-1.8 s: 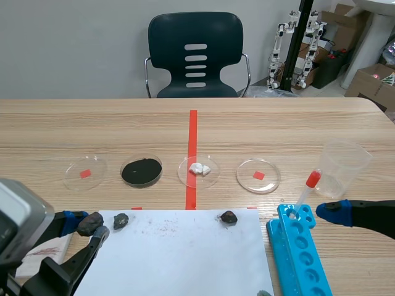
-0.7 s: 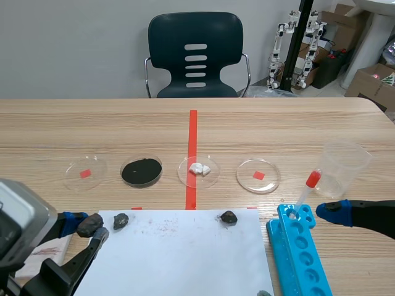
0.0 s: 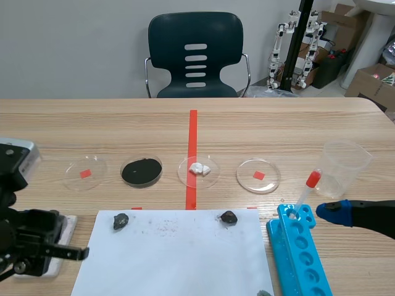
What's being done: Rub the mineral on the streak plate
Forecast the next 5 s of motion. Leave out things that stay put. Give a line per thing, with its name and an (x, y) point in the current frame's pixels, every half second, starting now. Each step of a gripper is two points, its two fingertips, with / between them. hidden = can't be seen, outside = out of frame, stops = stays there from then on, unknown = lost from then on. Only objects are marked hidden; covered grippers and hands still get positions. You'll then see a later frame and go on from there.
robot's left gripper: (56, 224)/(67, 226) (32, 229)/(44, 229) (31, 228)/(42, 227) (42, 227)/(52, 226) (51, 226)/(60, 226) (47, 224)/(56, 223) (64, 220)/(73, 219) (55, 223)/(65, 223) (48, 225)/(57, 225) (71, 224)/(80, 223) (48, 226)/(58, 226)

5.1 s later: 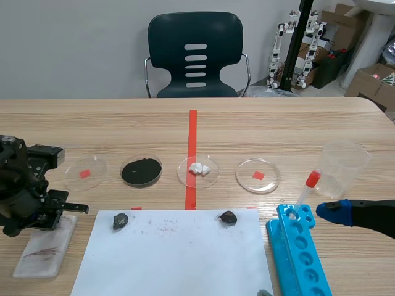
dark grey mineral rock: hidden hidden hidden hidden hidden (70, 142) (72, 169) (73, 191) (73, 197) (73, 203) (73, 204)
robot's left gripper: (46, 226)/(55, 226) (33, 230)/(43, 230) (74, 223)/(82, 222) (57, 224)/(66, 225) (33, 219)/(43, 220) (56, 153)/(66, 155) (76, 165)/(87, 170) (75, 200)/(86, 207) (75, 203)/(86, 210) stops

